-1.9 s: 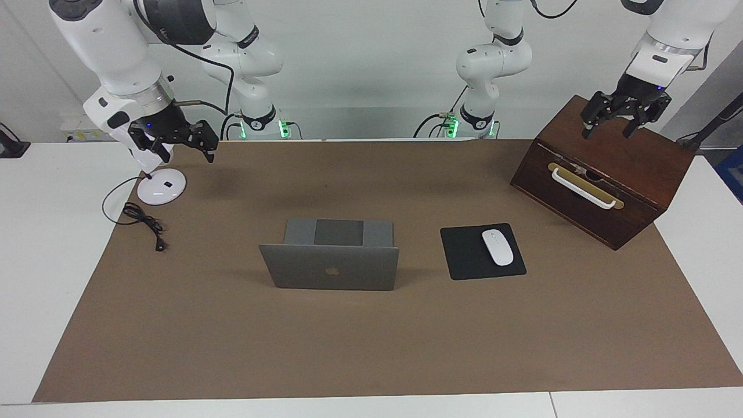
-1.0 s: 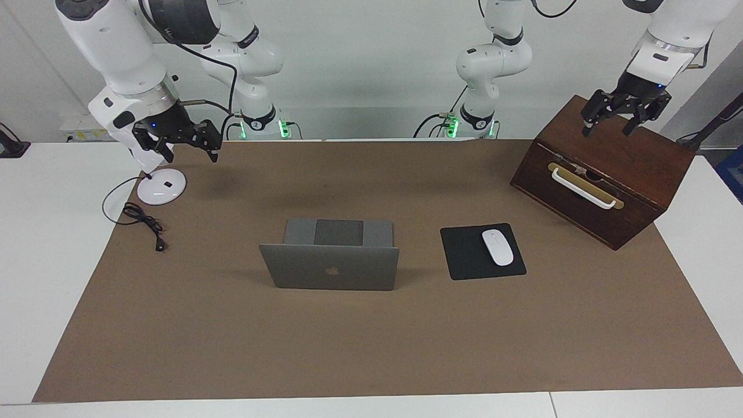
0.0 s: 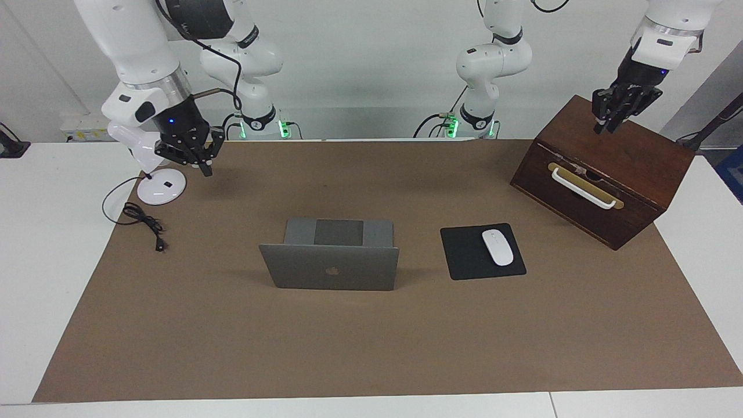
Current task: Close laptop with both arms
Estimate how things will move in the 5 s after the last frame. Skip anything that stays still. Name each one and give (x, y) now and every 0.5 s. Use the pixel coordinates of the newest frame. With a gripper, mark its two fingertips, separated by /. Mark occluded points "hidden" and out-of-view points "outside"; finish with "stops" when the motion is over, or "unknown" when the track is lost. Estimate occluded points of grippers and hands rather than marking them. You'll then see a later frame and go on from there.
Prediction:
robot's left gripper: (599, 131)/(613, 129) (606, 130)/(606, 130) (572, 144)/(573, 144) (509, 156)/(509, 156) (469, 168)/(469, 168) (440, 182)/(440, 183) (413, 205)/(413, 206) (400, 215)/(401, 215) (393, 229)/(394, 229) (391, 234)/(391, 234) (386, 232)/(387, 232)
robot's right gripper: (208, 174)/(209, 174) (233, 199)/(234, 199) (244, 222)/(244, 222) (263, 252)/(263, 251) (291, 271)/(291, 271) (307, 265)/(307, 265) (308, 263)/(309, 262) (309, 260)/(309, 260) (310, 259)/(310, 258) (316, 255)/(316, 255) (316, 254)/(317, 254)

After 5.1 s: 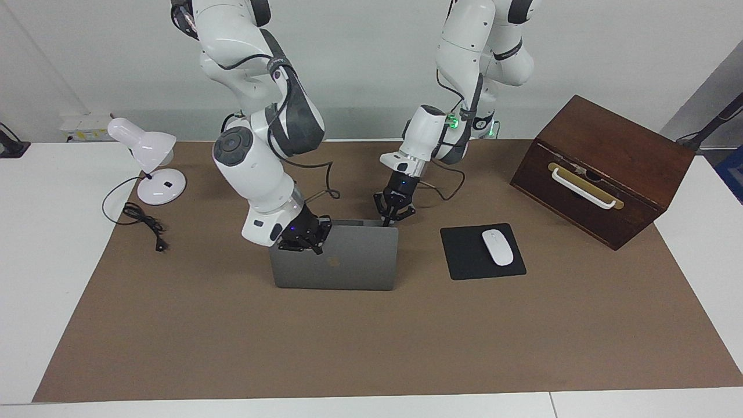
robot's right gripper: (319, 252)/(319, 252) (324, 246)/(325, 246) (330, 237)/(330, 237) (330, 234)/(330, 234) (328, 229)/(328, 229) (327, 227)/(327, 227) (326, 225)/(327, 225) (327, 225)/(327, 225) (327, 224)/(327, 224) (328, 225)/(328, 225) (326, 218)/(326, 218)

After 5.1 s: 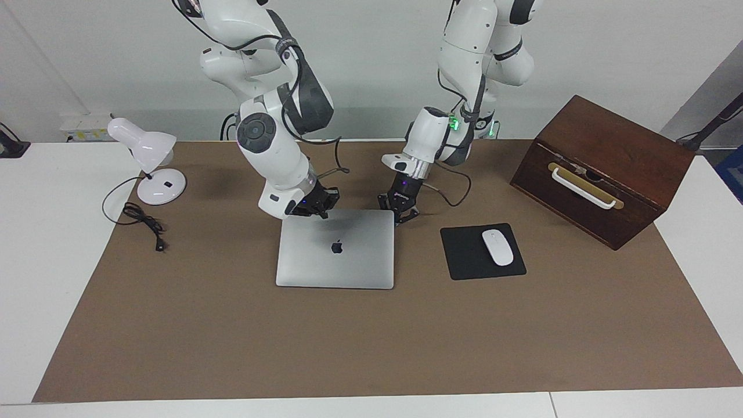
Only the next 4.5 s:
robot's left gripper: (388, 234)/(388, 234) (400, 230)/(401, 230) (425, 196)/(426, 197) (467, 160)/(468, 160) (498, 140)/(515, 146) (542, 127)/(578, 132) (560, 127)/(596, 131) (566, 141)/(602, 145) (572, 149)/(608, 152) (580, 142)/(617, 143)
robot's right gripper: (325, 217)/(325, 217) (322, 207)/(322, 207) (316, 191)/(319, 191) (282, 183)/(314, 175) (251, 163)/(290, 156) (229, 150)/(270, 145) (211, 166)/(252, 161) (210, 166)/(251, 161) (198, 164)/(240, 161) (173, 157)/(216, 156)

